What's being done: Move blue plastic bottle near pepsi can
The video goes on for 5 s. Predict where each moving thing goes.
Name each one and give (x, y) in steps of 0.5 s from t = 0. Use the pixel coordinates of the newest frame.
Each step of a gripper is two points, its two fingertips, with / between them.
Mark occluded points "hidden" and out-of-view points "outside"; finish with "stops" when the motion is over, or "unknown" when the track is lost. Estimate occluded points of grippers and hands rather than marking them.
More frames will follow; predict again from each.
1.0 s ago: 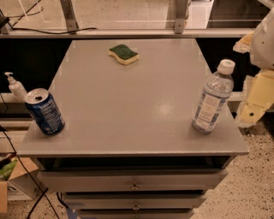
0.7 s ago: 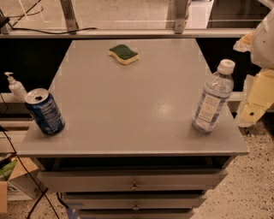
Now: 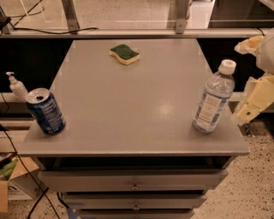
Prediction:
clear plastic bottle with blue label: (214, 98) (214, 98) (214, 98) (200, 88) (186, 71) (181, 69) (165, 65) (132, 70) (99, 74) (88, 84) (84, 86)
robot gripper with yellow fingers: (235, 121)/(235, 49) (226, 116)/(231, 59) (213, 106)/(219, 76) (200, 97)/(205, 72) (186, 81)/(191, 57) (181, 79)/(186, 55) (165, 77)/(170, 53) (133, 80)/(135, 56) (101, 83)/(100, 59) (89, 90)/(87, 66) (85, 93)/(83, 68)

